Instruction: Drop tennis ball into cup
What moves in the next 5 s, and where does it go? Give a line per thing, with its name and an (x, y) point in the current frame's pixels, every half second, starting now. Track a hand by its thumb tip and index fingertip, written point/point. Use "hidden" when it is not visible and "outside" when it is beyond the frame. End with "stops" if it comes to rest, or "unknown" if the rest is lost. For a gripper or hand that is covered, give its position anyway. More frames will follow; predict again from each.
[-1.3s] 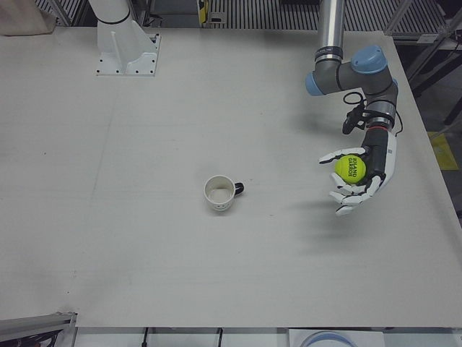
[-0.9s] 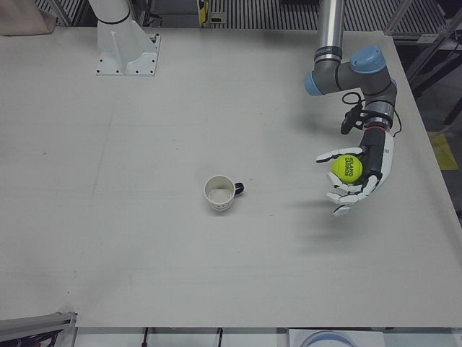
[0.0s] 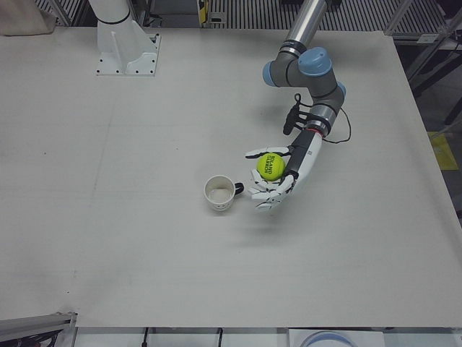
yellow tennis ball: (271, 167) (251, 171) (231, 174) (225, 174) (218, 173) (215, 174) (218, 178) (221, 181) (223, 184) stops
white cup with black handle: (221, 193) (221, 193) (221, 193) (221, 193) (221, 193) (221, 192) (223, 189) (224, 187) stops
five-fingered robot hand: (245, 155)/(253, 171) (227, 159)/(234, 174) (210, 162)/(215, 177) (205, 161)/(209, 177) (200, 160)/(203, 176) (198, 159)/(200, 181) (202, 160)/(204, 195) (206, 161)/(208, 209) (224, 158)/(228, 215) (263, 149)/(272, 207) (301, 141)/(315, 200)

